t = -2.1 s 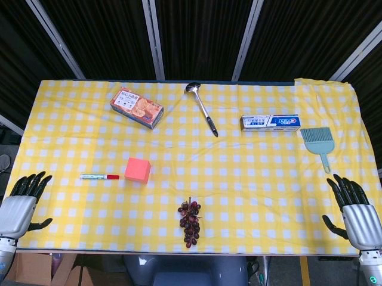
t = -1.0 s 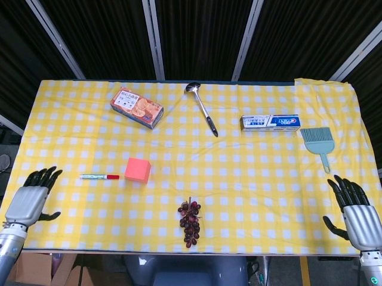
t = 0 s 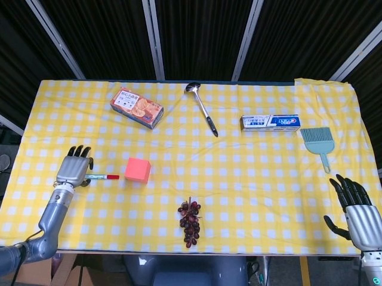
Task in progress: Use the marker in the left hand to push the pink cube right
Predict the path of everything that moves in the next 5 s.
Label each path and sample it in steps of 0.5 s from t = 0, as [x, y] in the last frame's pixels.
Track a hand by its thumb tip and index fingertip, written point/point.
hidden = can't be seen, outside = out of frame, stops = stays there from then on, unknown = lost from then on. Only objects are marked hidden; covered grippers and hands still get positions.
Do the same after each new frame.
marker with red cap: [100, 177] [100, 177] [99, 178] [98, 172] [98, 167] [107, 168] [115, 169] [129, 171] [140, 174] [146, 178] [141, 178]
pink cube: [138, 170] [138, 170] [138, 170] [138, 170] [138, 170] [139, 171] [146, 172] [159, 175] [170, 178] [177, 180] [174, 180]
left robot hand: [90, 180]/[91, 169] [94, 181]/[94, 173] [94, 180]/[94, 175] [93, 175]/[93, 170] [94, 170]/[93, 165] [104, 171]/[104, 165] [113, 172]/[113, 167] [125, 174]/[125, 169] [135, 177]/[135, 171] [142, 180]/[142, 174] [135, 179]/[135, 175]

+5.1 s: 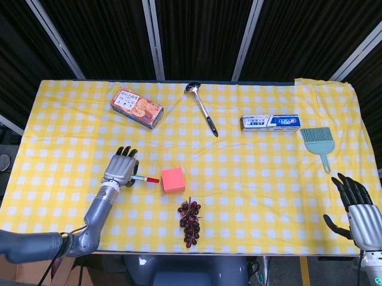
marker with red cap: [140, 178] [140, 179] [149, 177] [160, 177] [167, 177] [162, 177] [166, 179] [181, 181] [195, 184] [196, 184] [182, 180]
pink cube: [174, 181] [174, 181] [179, 181] [189, 182] [197, 184] [197, 184] [200, 184] [210, 187] [223, 190] [224, 190] [217, 191]
left robot hand: [134, 179]/[134, 175] [133, 180]/[134, 176] [143, 179]/[144, 175] [154, 179]/[154, 174] [161, 178]/[161, 174] [156, 179]/[156, 174] [159, 180]/[160, 175] [174, 182]/[175, 177] [188, 185]/[189, 180] [189, 185]/[191, 180] [175, 181]/[177, 177]
right robot hand: [325, 214]/[332, 178] [324, 214]/[332, 178] [325, 214]/[333, 177] [326, 214]/[334, 177] [326, 214]/[335, 177] [327, 214]/[336, 177] [326, 214]/[336, 177] [327, 214]/[337, 177] [328, 214]/[338, 176] stops

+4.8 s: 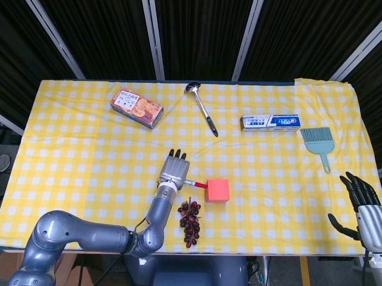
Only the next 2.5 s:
marker with red cap: [188, 182] [171, 176] [138, 181] [129, 177] stops
left robot hand: [181, 183]/[183, 178] [164, 178]/[165, 173] [131, 182]/[133, 177] [116, 183]/[120, 162] [93, 194]/[96, 155] [66, 208]/[66, 166]
right robot hand: [329, 214]/[340, 176] [329, 214]/[340, 176] [328, 214]/[338, 176] [326, 214]/[336, 177] [326, 215]/[334, 178] [326, 216]/[332, 179]

